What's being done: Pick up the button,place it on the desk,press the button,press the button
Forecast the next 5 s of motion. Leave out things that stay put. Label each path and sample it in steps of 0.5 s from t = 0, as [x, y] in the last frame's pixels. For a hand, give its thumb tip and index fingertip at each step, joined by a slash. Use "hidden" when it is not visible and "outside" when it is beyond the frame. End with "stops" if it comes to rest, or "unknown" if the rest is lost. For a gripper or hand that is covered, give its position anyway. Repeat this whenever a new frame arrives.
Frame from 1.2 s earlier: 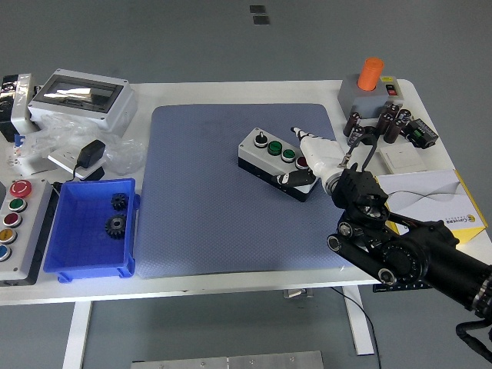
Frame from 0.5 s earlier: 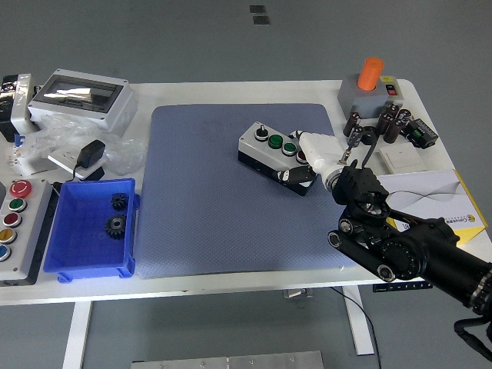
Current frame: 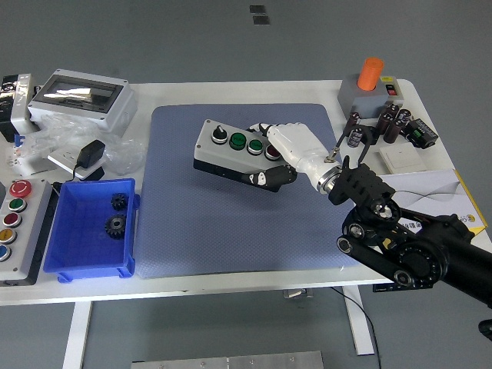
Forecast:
gray push-button control box: [241, 155] [233, 200] [238, 204] stops
white and black robot hand: [242, 178]/[248, 130] [239, 220]/[231, 174] [244, 224]/[237, 179] [245, 222]/[236, 178] [246, 220]/[233, 164] [275, 192]/[263, 126] [292, 178]/[279, 130] [285, 188]/[267, 177] [284, 192]/[269, 186] [278, 174]/[260, 166] [266, 153]/[248, 140]

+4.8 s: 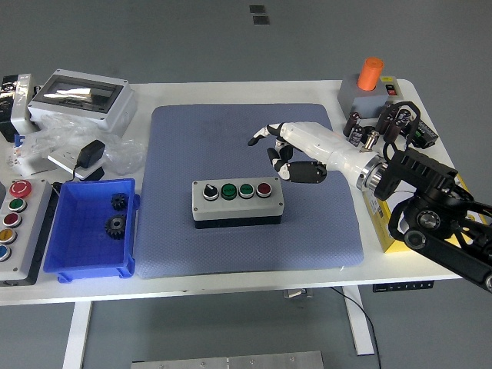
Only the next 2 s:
white and black robot hand: [270, 151]/[249, 144] [260, 155]/[247, 135] [234, 203]/[233, 134] [241, 219]/[239, 157] [248, 225]/[242, 171]

